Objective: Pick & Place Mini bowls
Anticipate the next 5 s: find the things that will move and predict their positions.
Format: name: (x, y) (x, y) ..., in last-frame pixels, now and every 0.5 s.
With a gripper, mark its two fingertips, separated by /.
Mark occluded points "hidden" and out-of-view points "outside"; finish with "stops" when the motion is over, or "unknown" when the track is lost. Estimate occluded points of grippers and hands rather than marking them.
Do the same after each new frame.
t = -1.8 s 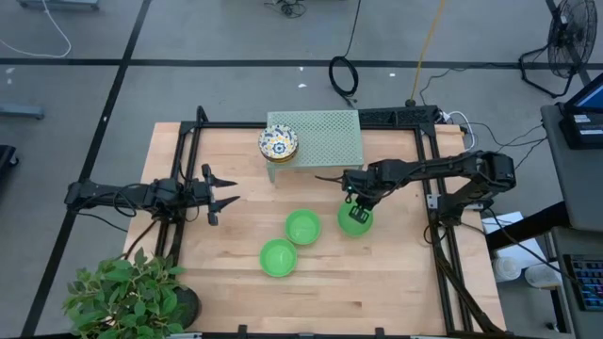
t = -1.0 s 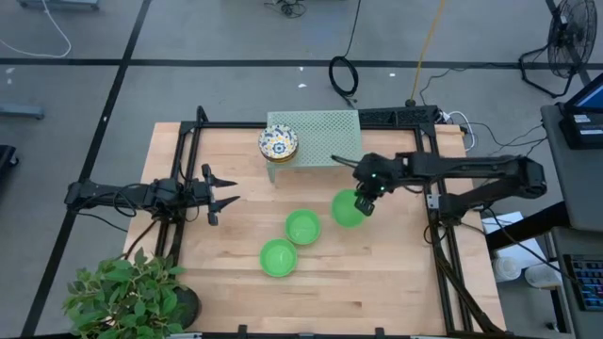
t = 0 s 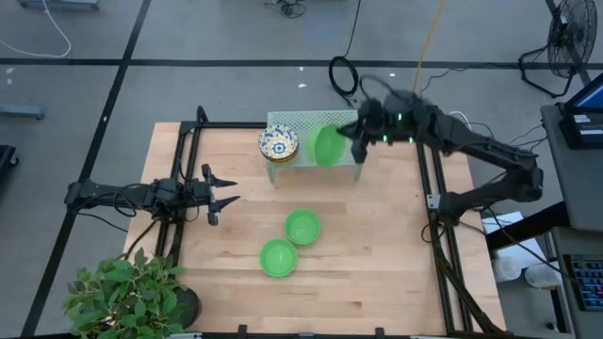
green mini bowl: (326, 145) (332, 130) (339, 114) (344, 124) (349, 137) (348, 137) (346, 137) stops
robot's right gripper: (338, 132)/(338, 132) (342, 72)/(342, 72) (349, 98)/(349, 98) (357, 116)/(357, 116) (360, 130)/(360, 130) (359, 129)/(359, 129) (357, 129)/(357, 129) (356, 130)/(356, 130) (355, 133)/(355, 133) (353, 134)/(357, 132) (350, 119)/(355, 116)

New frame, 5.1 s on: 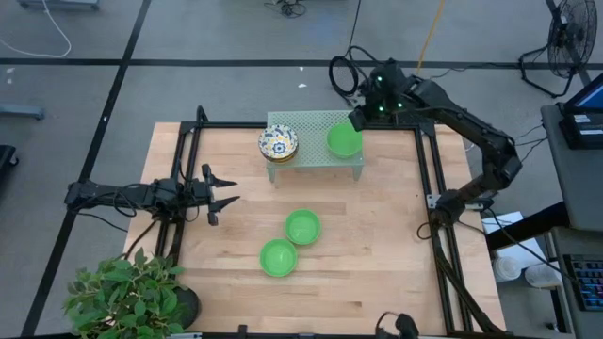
green mini bowl: (302, 227) (302, 227) (302, 227) (302, 227) (302, 227) (302, 227) (303, 227) (310, 224) (318, 219) stops
robot's right gripper: (349, 117)/(354, 113) (330, 140)/(332, 133) (315, 194)/(314, 185) (308, 218)/(306, 207) (310, 224)/(307, 215) (315, 239)/(311, 231) (318, 239)/(314, 232) (330, 235)/(327, 227) (331, 233)/(329, 226) (323, 234)/(321, 228) (323, 235)/(321, 229)

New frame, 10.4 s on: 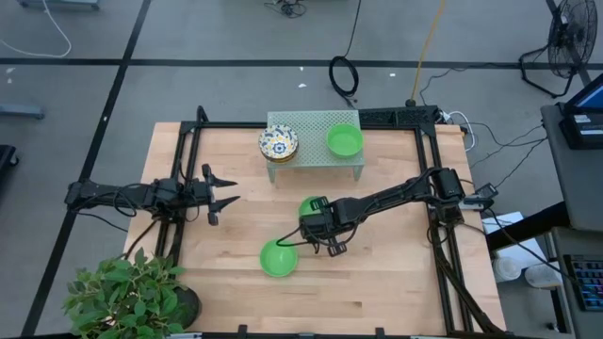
green mini bowl: (316, 214) (315, 211) (313, 204) (318, 188) (326, 163) (334, 137) (342, 123) (349, 116) (351, 116) (350, 128) (351, 134)
robot's right gripper: (321, 229)/(321, 229) (319, 227)/(319, 227) (317, 222)/(317, 222) (319, 208)/(319, 208) (324, 190)/(324, 190) (333, 155)/(333, 155) (341, 136)/(341, 136) (346, 136)/(346, 136) (346, 130)/(346, 130) (345, 143)/(345, 143) (345, 149)/(345, 149)

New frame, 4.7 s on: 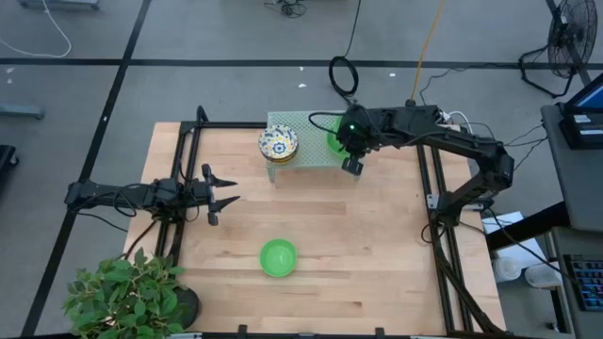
robot's right gripper: (346, 146)/(346, 146) (344, 149)/(344, 149) (341, 152)/(342, 150) (336, 151)/(338, 143) (325, 148)/(328, 140) (326, 152)/(329, 145) (324, 157)/(326, 149) (321, 158)/(323, 150) (325, 237)/(321, 228) (339, 235)/(336, 225) (343, 234)/(340, 224)

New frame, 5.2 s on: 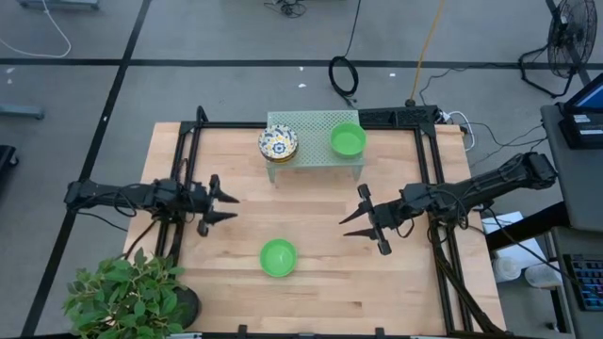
green mini bowl: (278, 257) (278, 257) (277, 257) (272, 255) (263, 247) (275, 222) (293, 180) (299, 165) (299, 157) (302, 160) (304, 153)
robot's left gripper: (240, 200)/(237, 213) (242, 210)/(241, 221) (262, 242)/(259, 255) (265, 238)/(265, 249) (261, 238)/(261, 240) (280, 209)/(280, 209) (292, 169)/(293, 169) (293, 152)/(293, 153) stops
robot's right gripper: (343, 234)/(340, 224) (343, 233)/(340, 223) (341, 226)/(338, 216) (341, 226)/(339, 216) (341, 226)/(339, 216) (339, 226)/(337, 216) (325, 192)/(329, 183) (305, 189)/(313, 173) (303, 167)/(316, 152) (309, 161)/(322, 149) (318, 151)/(320, 150)

